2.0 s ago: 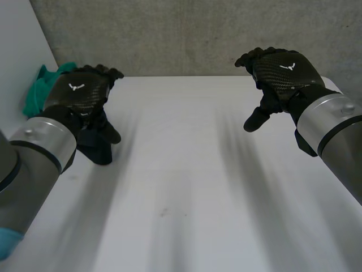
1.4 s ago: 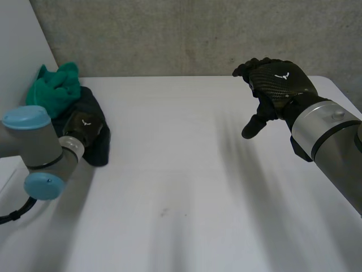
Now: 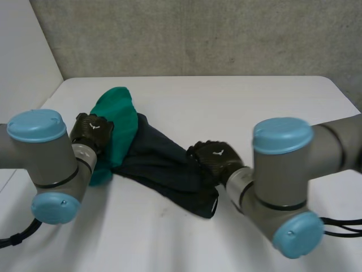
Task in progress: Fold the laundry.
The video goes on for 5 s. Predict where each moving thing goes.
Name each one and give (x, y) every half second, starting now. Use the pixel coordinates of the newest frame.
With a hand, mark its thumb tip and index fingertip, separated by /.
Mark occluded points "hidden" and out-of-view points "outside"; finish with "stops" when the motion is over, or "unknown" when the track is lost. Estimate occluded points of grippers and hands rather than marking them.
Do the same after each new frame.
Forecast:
dark shorts: (159, 162) (155, 159) (167, 158) (176, 158) (183, 159) (180, 138) (172, 101) (163, 104) (202, 150) (190, 154) (190, 155)
green towel: (110, 134) (67, 135) (60, 135) stops
left robot hand: (105, 147)/(112, 125) (45, 110)/(48, 85) (100, 139)/(105, 108) (126, 155)/(134, 120) (137, 164)/(149, 125) outside outside outside (139, 65)/(148, 30) (138, 112)/(145, 69) (133, 195)/(140, 156)
right robot hand: (205, 182)/(188, 153) (206, 186)/(194, 158) (226, 169)/(212, 139) (239, 163)/(224, 131) (248, 161)/(233, 128) (271, 126)/(256, 96) (301, 69)/(289, 45) outside (264, 65)/(253, 32) (243, 115)/(232, 70) (253, 179)/(237, 142)

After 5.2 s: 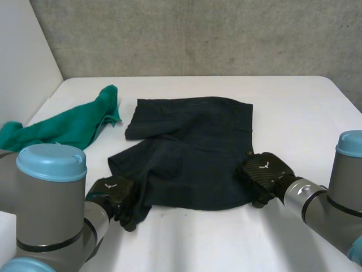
dark shorts: (190, 155) (191, 154) (197, 155) (218, 185) (222, 155) (218, 145) (215, 148) (224, 150) (262, 157) (248, 160) (234, 163)
left robot hand: (131, 228)/(137, 192) (129, 214)/(139, 186) (123, 202)/(134, 169) (120, 231)/(139, 196) (143, 121)/(153, 101) (132, 92)/(144, 70) (141, 125)/(151, 80) (151, 183)/(161, 129) (154, 185)/(166, 131) (171, 184)/(181, 134) (189, 183)/(196, 137)
right robot hand: (257, 205)/(239, 171) (269, 196)/(252, 171) (286, 189)/(267, 160) (322, 215)/(293, 184) (288, 144)/(274, 124) (277, 127)/(266, 97) (283, 143)/(272, 106) (292, 166)/(282, 139) (337, 152)/(322, 126) (305, 156)/(290, 127) (274, 161)/(258, 128)

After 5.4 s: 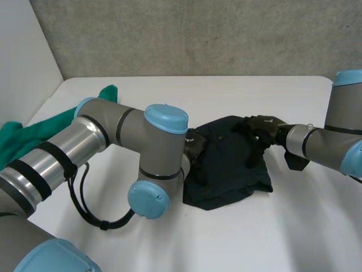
dark shorts: (223, 165) (221, 165) (219, 165) (218, 165) (218, 165) (221, 157) (259, 126) (321, 109) (336, 113) stops
left robot hand: (203, 183)/(208, 139) (173, 153)/(177, 97) (143, 123)/(146, 54) (136, 126)/(144, 53) (144, 151)/(160, 80) (148, 159)/(165, 90) (151, 164)/(167, 100) (155, 166)/(171, 104) (157, 165)/(174, 104) (150, 156)/(166, 93) (88, 141)/(100, 87)
right robot hand: (249, 165)/(232, 129) (276, 139)/(266, 93) (303, 114)/(299, 57) (292, 134)/(289, 78) (256, 186)/(249, 138) (252, 174)/(245, 143) (292, 136)/(282, 108) (350, 123)/(343, 99) (361, 126)/(356, 102) outside (213, 189)/(184, 137)

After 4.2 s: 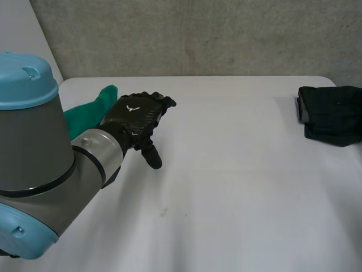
green towel: (60, 135) (60, 135) (61, 135) (77, 138) (150, 153) (172, 181) (164, 175) (156, 168) (148, 161) (153, 142) (157, 129)
left robot hand: (158, 166)/(175, 104) (141, 149)/(155, 85) (51, 136)/(63, 89) (93, 136)/(103, 101) (166, 176)/(178, 144) (126, 145)/(142, 91) (110, 133)/(127, 83) (94, 122)/(112, 75) (78, 110)/(97, 66) (83, 75)/(98, 36) (90, 53)/(102, 19)
right robot hand: outside outside (214, 188)/(185, 137) (235, 176)/(211, 126) (264, 155)/(246, 107) (258, 164)/(229, 118) (241, 174)/(211, 132) (224, 184)/(193, 146) (209, 193)/(176, 159) (219, 181)/(187, 145) (227, 167)/(200, 135)

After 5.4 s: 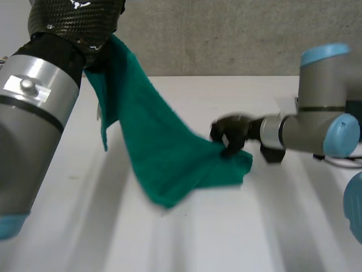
green towel: (159, 136) (184, 129) (189, 190) (197, 190) (199, 189) (181, 131) (180, 165) (179, 177) (176, 176) (169, 174) (165, 168)
left robot hand: (101, 67)/(114, 34) (97, 136)/(109, 105) (95, 215)/(118, 169) (126, 165)/(143, 125) (128, 175)/(139, 156) (106, 128)/(118, 103) (111, 161)/(125, 130) (108, 188)/(122, 154) (107, 181)/(120, 150) (109, 149)/(121, 119) (109, 117)/(120, 89)
right robot hand: (224, 155)/(214, 138) (255, 129)/(239, 107) (256, 211)/(223, 167) (266, 165)/(242, 128) (253, 162)/(243, 145) (267, 121)/(253, 100) (268, 153)/(253, 135) (269, 162)/(255, 144) (272, 169)/(255, 146) (276, 178)/(255, 145) (280, 177)/(257, 138)

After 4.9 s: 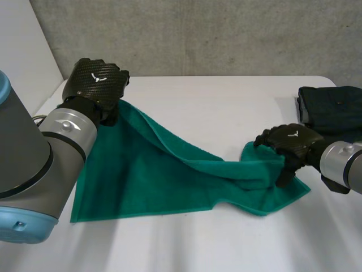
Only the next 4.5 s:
green towel: (164, 172) (170, 150) (176, 128) (182, 105) (188, 104) (189, 128) (183, 142) (172, 144) (185, 108) (179, 86)
left robot hand: (111, 122)/(122, 94) (103, 96)/(112, 70) (94, 70)/(101, 46) (86, 43)/(90, 23) (103, 111)/(110, 86) (99, 141)/(108, 113) (82, 137)/(93, 106) (60, 116)/(72, 81) (77, 62)/(85, 39) (79, 75)/(85, 53)
right robot hand: (280, 185)/(256, 144) (282, 147)/(261, 114) (285, 109)/(267, 84) (287, 71)/(273, 54) (266, 109)/(252, 90) (273, 151)/(261, 129) (293, 149)/(279, 128) (317, 117)/(296, 101) (306, 58)/(292, 45) (282, 68)/(270, 53)

